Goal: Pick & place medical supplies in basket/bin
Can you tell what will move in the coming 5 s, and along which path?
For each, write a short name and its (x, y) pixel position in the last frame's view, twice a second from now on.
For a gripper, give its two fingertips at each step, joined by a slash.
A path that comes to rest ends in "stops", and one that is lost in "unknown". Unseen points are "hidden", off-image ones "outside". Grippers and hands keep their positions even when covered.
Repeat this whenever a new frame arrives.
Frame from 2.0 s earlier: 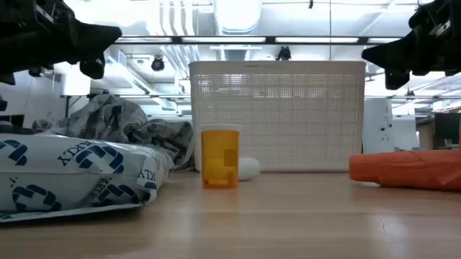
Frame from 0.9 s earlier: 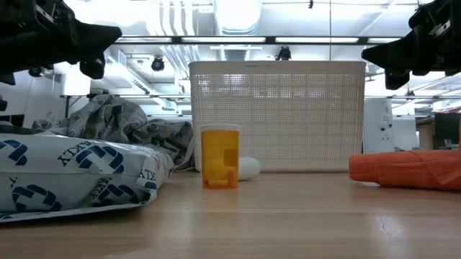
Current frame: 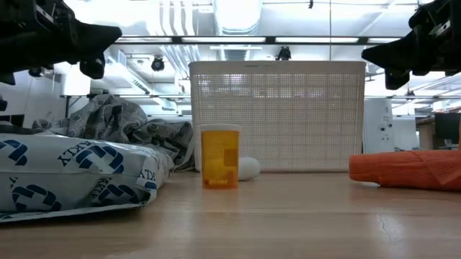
orange bandage roll: (409, 170) (409, 170) (409, 170) (409, 170) (409, 170) (407, 167) (395, 155) (383, 142) (347, 111) (248, 30) (264, 45)
robot's right gripper: (362, 54)/(362, 54) (362, 52)/(362, 52) (359, 57)/(359, 57) (350, 10)/(345, 27) outside/(323, 19) (371, 77)/(368, 94) (388, 157)/(385, 156) (401, 188)/(398, 183) (307, 120)/(310, 125) (214, 29)/(218, 35) (240, 46)/(244, 49)

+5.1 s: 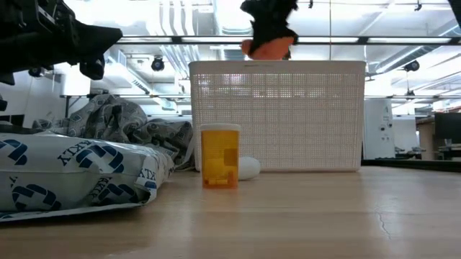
robot's left gripper: (118, 36)/(118, 36) (118, 36)/(118, 36) (118, 36)/(118, 36) (118, 36)/(118, 36) (118, 36)/(118, 36) (119, 44)/(119, 44) (119, 43)/(119, 43) (120, 60)/(120, 60) (120, 61)/(120, 61) (120, 63)/(120, 63) (120, 65)/(120, 65)
robot's right gripper: (251, 57)/(255, 59) (280, 105)/(284, 105) (263, 120)/(267, 121) (267, 133)/(271, 134) (258, 122)/(269, 126) (221, 51)/(229, 61) (213, 7)/(211, 25) (220, 42)/(216, 64) (218, 70)/(211, 89) (208, 131)/(201, 140) (206, 156)/(201, 160)

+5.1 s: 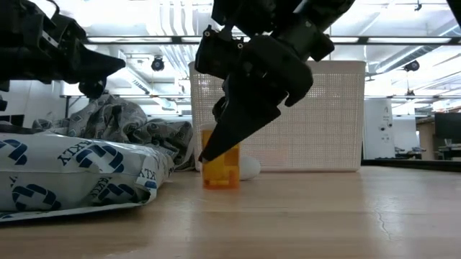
amber pill bottle with white cap: (220, 156) (210, 91) (201, 25) hidden hidden hidden hidden hidden hidden hidden hidden
robot's right gripper: (209, 158)/(204, 162) (206, 118)/(203, 125) (179, 8)/(182, 20) (218, 46)/(223, 51) (222, 91)/(230, 96) (227, 117)/(235, 120) (238, 139)/(245, 139) (234, 136)/(242, 137) (229, 111)/(242, 114) (212, 42)/(221, 59) (212, 27)/(205, 46)

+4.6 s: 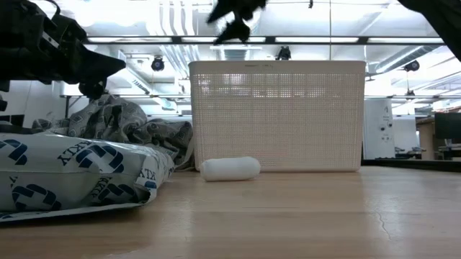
white gauze roll: (230, 169) (230, 169) (230, 169) (230, 169) (230, 169) (228, 169) (188, 132) (158, 24) (209, 37) hidden hidden
robot's right gripper: (207, 24)/(212, 43) (218, 47)/(210, 64) (224, 127)/(214, 131) (248, 176)/(233, 173) (246, 181)/(235, 176) (241, 179)/(236, 175) (199, 135)/(199, 135) (163, 27)/(164, 30) (211, 36)/(212, 37) (246, 90)/(249, 91) (229, 63)/(234, 72)

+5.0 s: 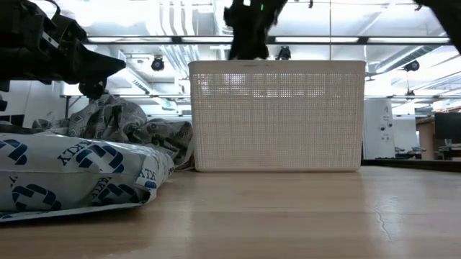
white mesh basket: (277, 116) (277, 116) (278, 116) (283, 115) (286, 114) stops
robot's left gripper: (121, 67)/(121, 67) (121, 67)/(121, 67) (121, 66)/(121, 66) (121, 66)/(121, 66) (121, 66)/(121, 66) (121, 67)/(121, 67) (121, 68)/(121, 68) (121, 68)/(121, 68) (121, 68)/(121, 68) (121, 70)/(121, 70) (123, 78)/(123, 78)
robot's right gripper: (229, 63)/(234, 72) outside (314, 2)/(312, 16) (345, 3)/(339, 16) outside (332, 4)/(328, 8) (293, 69)/(293, 69) outside outside (359, 21)/(359, 21) (361, 37)/(361, 37)

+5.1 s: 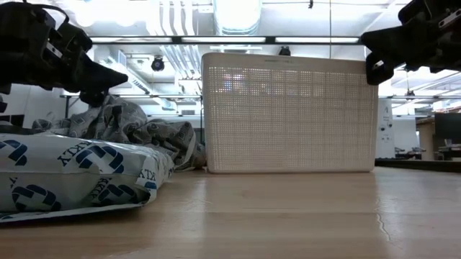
robot's left gripper: (123, 79)/(123, 79) (124, 68)/(123, 65) (130, 8)/outside outside outside outside (120, 63)/(76, 19) (77, 94)/outside (74, 104)/outside (61, 133)/outside (70, 144)/outside
robot's right gripper: (361, 38)/(361, 38) (361, 56)/(361, 56) (361, 56)/(361, 56) (361, 55)/(361, 55) (361, 56)/(361, 56) (361, 56)/(361, 56) (363, 70)/(363, 70) (363, 70)/(363, 70) (363, 70)/(363, 70) (363, 70)/(363, 70) (359, 72)/(359, 72)

